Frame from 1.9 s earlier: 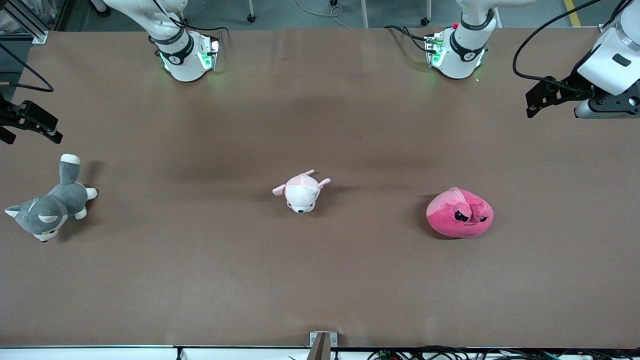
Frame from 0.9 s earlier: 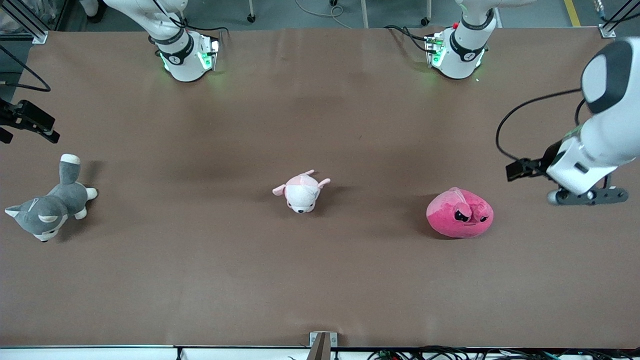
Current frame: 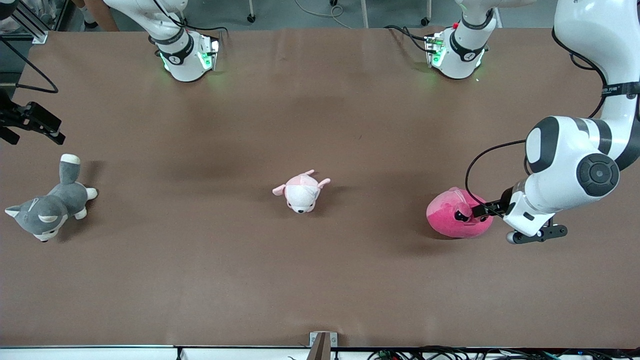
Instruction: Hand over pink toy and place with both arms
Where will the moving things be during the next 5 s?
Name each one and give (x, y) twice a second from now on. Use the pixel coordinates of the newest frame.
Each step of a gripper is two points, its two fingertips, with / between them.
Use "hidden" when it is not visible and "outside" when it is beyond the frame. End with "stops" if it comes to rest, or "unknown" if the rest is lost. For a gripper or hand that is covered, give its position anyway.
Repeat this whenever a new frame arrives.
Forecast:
round bright pink plush toy: (460, 213) (461, 213) (460, 219) (417, 197) (365, 174) (303, 148) (282, 139) stops
robot's left gripper: (477, 214)/(507, 209) (477, 213)/(496, 209) (473, 212)/(477, 211) (429, 186)/(433, 186) (363, 151)/(367, 151) (305, 127)/(308, 127) (281, 116)/(285, 116) (280, 118)/(284, 118) stops
robot's right gripper: (18, 142)/(60, 142) (16, 142)/(59, 142) (15, 142)/(57, 142) (14, 142)/(57, 142) (47, 122)/(87, 117) (124, 127)/(147, 113) (177, 128)/(196, 112) (211, 116)/(230, 102) (231, 120)/(250, 107) (241, 120)/(260, 107) (245, 132)/(265, 120)

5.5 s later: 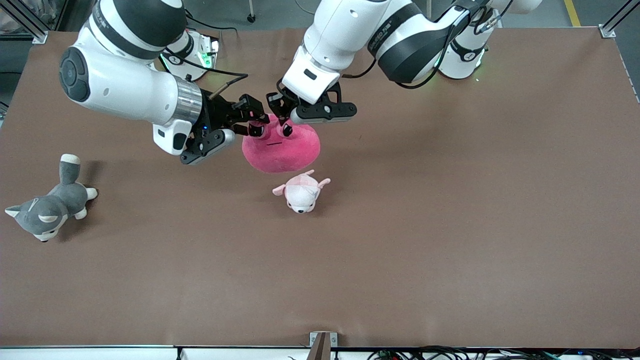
round bright pink plush toy: (281, 143) (284, 143) (243, 155) (203, 168) (161, 183) (133, 201) (144, 206) (158, 211) (164, 211) stops
robot's left gripper: (281, 123)/(285, 123) (281, 123)/(285, 123) (278, 123)/(288, 123) (297, 145)/(331, 139) (394, 178)/(426, 163) (459, 174)/(496, 162) (530, 147)/(575, 141) (550, 119)/(595, 116) (547, 111)/(591, 109) (536, 106)/(580, 106) (536, 116)/(580, 116)
robot's right gripper: (248, 130)/(267, 119) (256, 126)/(260, 124) (256, 126)/(259, 124) (244, 126)/(248, 124) (136, 163)/(139, 162) (114, 184)/(118, 183) (124, 194)/(127, 194) (138, 198)/(140, 198) (143, 200)/(145, 199) (149, 201)/(151, 200) (149, 200)/(151, 199)

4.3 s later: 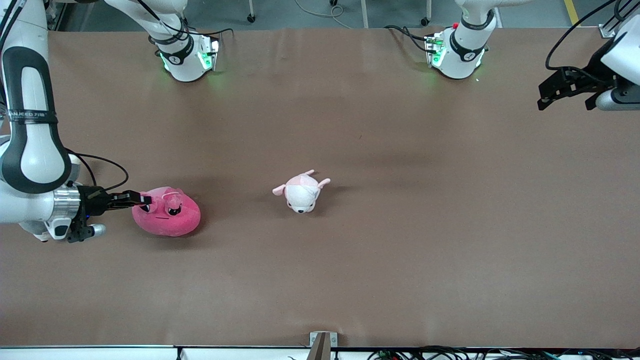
robot's left gripper: (540, 107)/(584, 106) (537, 109)/(581, 109) (536, 120)/(579, 120) (539, 120)/(582, 120) (536, 120)/(579, 120) stops
robot's right gripper: (148, 201)/(150, 200) (149, 200)/(151, 199) (150, 200)/(151, 199) (151, 200)/(153, 199) (141, 214)/(150, 211) (106, 224)/(127, 216) (54, 204)/(87, 201) (4, 182)/(47, 182) outside/(33, 165) outside/(38, 150) (11, 129)/(53, 130)

